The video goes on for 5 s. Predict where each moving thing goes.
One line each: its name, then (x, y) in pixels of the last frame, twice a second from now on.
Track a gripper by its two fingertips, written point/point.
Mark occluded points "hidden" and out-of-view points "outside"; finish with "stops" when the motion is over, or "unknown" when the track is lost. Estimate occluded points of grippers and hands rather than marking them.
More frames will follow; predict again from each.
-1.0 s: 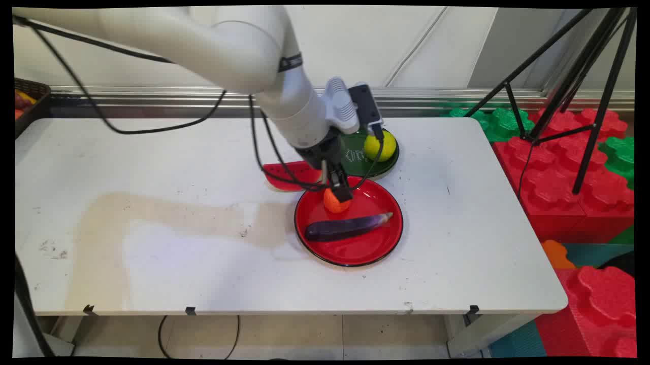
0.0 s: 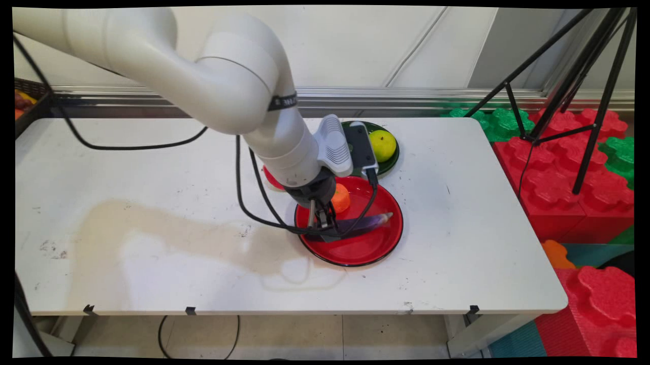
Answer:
purple eggplant: (346, 227) (346, 227) (346, 227) (345, 225) (343, 195) (342, 156) (341, 111) (345, 94) (349, 103) (352, 112) (351, 121)
robot gripper: (332, 239)/(325, 214) (335, 248)/(329, 221) (338, 250)/(332, 222) (333, 239)/(330, 222) (328, 209)/(324, 193) (326, 171)/(321, 155) (332, 126)/(323, 112) (341, 108)/(329, 96) (349, 115)/(336, 105) (356, 122)/(341, 113) (356, 131)/(341, 122)

